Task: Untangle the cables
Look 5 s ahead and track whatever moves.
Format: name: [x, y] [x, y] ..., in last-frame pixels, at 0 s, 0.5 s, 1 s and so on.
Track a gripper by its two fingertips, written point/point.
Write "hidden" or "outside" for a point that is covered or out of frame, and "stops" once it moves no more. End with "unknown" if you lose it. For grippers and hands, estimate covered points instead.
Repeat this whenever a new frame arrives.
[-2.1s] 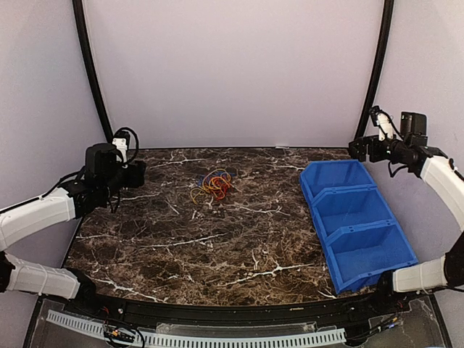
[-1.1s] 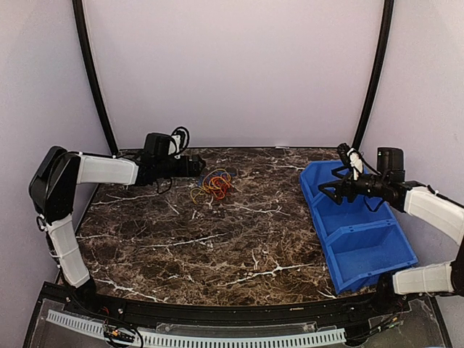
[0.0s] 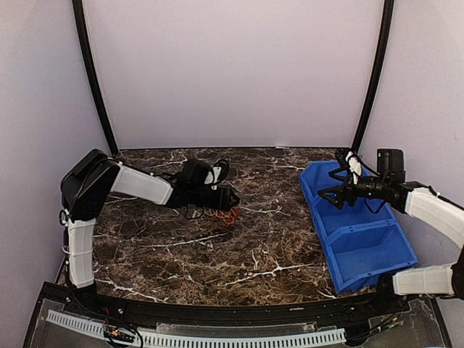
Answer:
blue cable: hidden [226, 229] [223, 226] [223, 226] [223, 226] [223, 226] [223, 226] [222, 226] [222, 226] [224, 222] [226, 213]
red cable: [228, 213] [225, 243] stops
yellow cable: [216, 212] [213, 241] stops
robot's left gripper: [226, 200]/[239, 201] [222, 220]/[239, 226] [183, 159]/[204, 166] [187, 184]/[197, 185] [203, 207]/[212, 207] [205, 215]/[213, 214] [209, 214]/[215, 213] [214, 217]/[218, 216] [218, 215]/[218, 215] [219, 201]/[220, 201] [226, 185]/[226, 185]
robot's right gripper: [319, 192]/[330, 174] [315, 189]/[324, 173] [273, 193]/[275, 181] [241, 219]/[243, 208] [233, 229]/[235, 216] [231, 234]/[233, 222] [230, 238]/[232, 226] [230, 237]/[232, 226] [231, 237]/[232, 226] [243, 198]/[248, 187] [233, 198]/[235, 186]

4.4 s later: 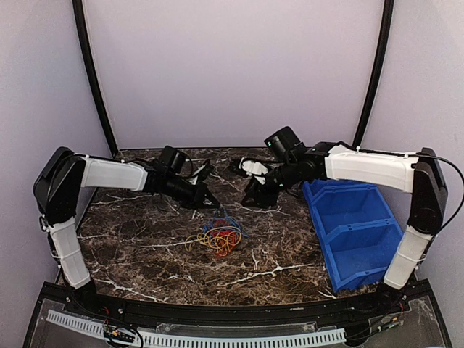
blue cable: [224, 223] [226, 215] [227, 206] [226, 185] [226, 144] [224, 149] [230, 156] [261, 136] [324, 132] [341, 154] [338, 168]
blue cable: [224, 228] [226, 228] [228, 228] [228, 220] [236, 199] [246, 204] stops
blue cable: [225, 230] [227, 230] [228, 230] [227, 224] [236, 204] [249, 212] stops
red cable: [224, 240] [223, 240] [222, 239] [225, 232] [233, 205] [237, 204] stops
yellow cable: [212, 239] [211, 240] [210, 241] [215, 235] [232, 213] [234, 223] stops
robot's left gripper: [219, 207]/[219, 207] [225, 184]/[225, 184] [220, 188]/[225, 191] [230, 199]/[240, 206] [234, 218]/[239, 220] [202, 197]/[213, 203] [184, 171]/[201, 178] [191, 130]/[217, 137] [191, 143]/[218, 154] [179, 131]/[206, 139] [178, 132]/[206, 141]
robot's right gripper: [242, 205]/[246, 193] [235, 200]/[237, 188] [228, 188]/[228, 188] [221, 157]/[221, 157] [235, 86]/[235, 85] [236, 95]/[236, 94] [235, 111]/[235, 111] [279, 92]/[279, 92] [336, 95]/[336, 95] [354, 123]/[354, 123] [347, 146]/[348, 146]

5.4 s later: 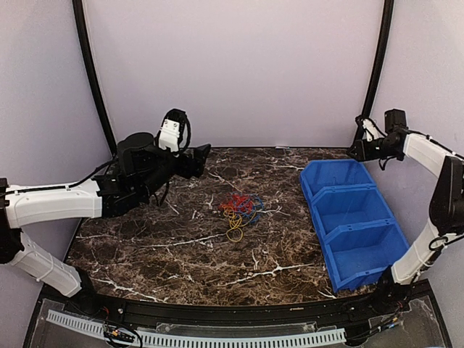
blue cable: [246, 204] [246, 204] [246, 204] [246, 204] [246, 204] [245, 199] [234, 172] [237, 168] [241, 162] [239, 179] [235, 187]
robot's left gripper: [182, 138]/[210, 147] [197, 155]/[223, 162] [192, 167]/[211, 163] [191, 168]/[209, 162] [191, 168]/[209, 162] [199, 169]/[214, 166] [183, 137]/[195, 151] [236, 159]/[247, 169] [251, 157]/[256, 159] [238, 174]/[242, 176] [230, 191]/[231, 192]
robot's right gripper: [346, 152]/[355, 151] [286, 160]/[293, 153] [245, 189]/[249, 182] [236, 193]/[239, 188] [237, 194]/[238, 192] [237, 179]/[237, 179] [237, 148]/[237, 148] [234, 143]/[234, 143] [249, 122]/[249, 122] [278, 122]/[278, 122] [274, 173]/[278, 162]

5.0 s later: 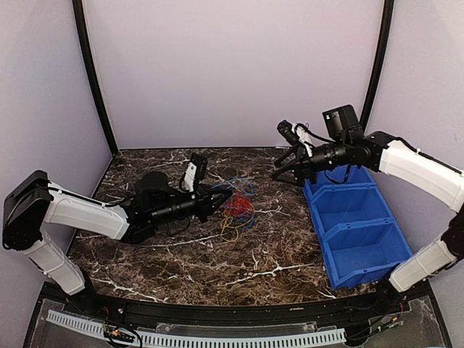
blue cable: [235, 187] [233, 190] [227, 183] [231, 153] [233, 139] [216, 192] [201, 197] [199, 194] [196, 201] [195, 203] [220, 189]
robot's left gripper: [230, 192]/[231, 193] [229, 200]/[230, 200] [223, 199]/[231, 206] [227, 187]/[239, 200] [238, 189]/[240, 190] [207, 144]/[207, 144] [190, 153]/[191, 153] [193, 160]/[193, 160] [190, 162]/[190, 162] [187, 161]/[188, 161] [183, 170]/[197, 170]
robot's right gripper: [272, 177]/[276, 165] [250, 204]/[251, 187] [245, 183]/[245, 183] [249, 140]/[249, 140] [254, 124]/[254, 124] [249, 182]/[251, 167] [233, 200]/[234, 183] [210, 222]/[207, 194] [207, 217]/[206, 195] [207, 212]/[207, 212] [233, 184]/[233, 183]

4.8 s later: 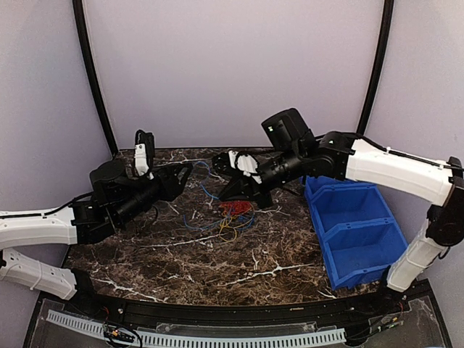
blue cable: [204, 201] [252, 166] [319, 131] [331, 150] [335, 174] [336, 180] hidden hidden hidden hidden hidden
robot's left gripper: [181, 166]/[191, 165] [191, 177]/[207, 180] [205, 135]/[226, 144] [196, 147]/[217, 156] [191, 146]/[212, 155] [201, 160]/[223, 169] [218, 186]/[236, 192] [200, 193]/[219, 195] [180, 196]/[200, 196] [183, 197]/[201, 196] [187, 194]/[206, 193]
robot's right gripper: [221, 198]/[221, 197] [265, 150]/[265, 150] [324, 116]/[324, 116] [351, 135]/[351, 135] [345, 158]/[349, 157] [345, 159]/[352, 155] [309, 172]/[314, 165] [261, 212]/[263, 204] [253, 225]/[255, 217] [245, 224]/[246, 220] [245, 220]/[245, 220]

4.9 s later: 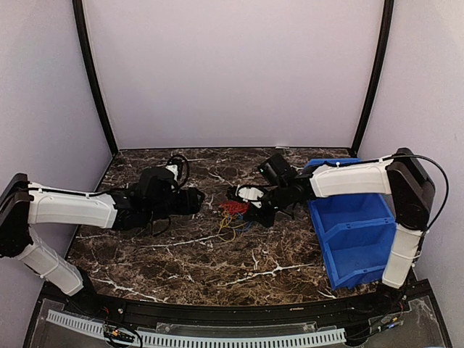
blue cable: [244, 222] [243, 228] [239, 237] [228, 229] [222, 227] [221, 222] [224, 188] [239, 158] [257, 131] [274, 111] [316, 85]
red cable: [234, 207] [234, 210] [227, 228] [211, 239] [207, 241] [211, 240] [214, 237] stops
yellow cable: [231, 225] [230, 227] [224, 242] [209, 257] [206, 260] [206, 261] [206, 261] [205, 262] stops
robot's left gripper: [185, 196]/[204, 196] [234, 171]/[244, 170] [241, 216]/[244, 215] [207, 218]/[215, 219] [185, 203]/[195, 212] [220, 225]/[229, 235] [230, 235]/[232, 236] [227, 239]/[230, 242] [227, 238]/[229, 240] [223, 236]/[230, 241] [220, 235]/[229, 243]
robot's right gripper: [245, 219]/[245, 219] [248, 231]/[248, 231] [248, 233]/[248, 233] [235, 211]/[235, 211] [229, 214]/[229, 214] [226, 211]/[226, 211] [224, 172]/[224, 171] [246, 102]/[246, 102] [292, 48]/[292, 48] [319, 21]/[319, 21] [322, 33]/[322, 33]

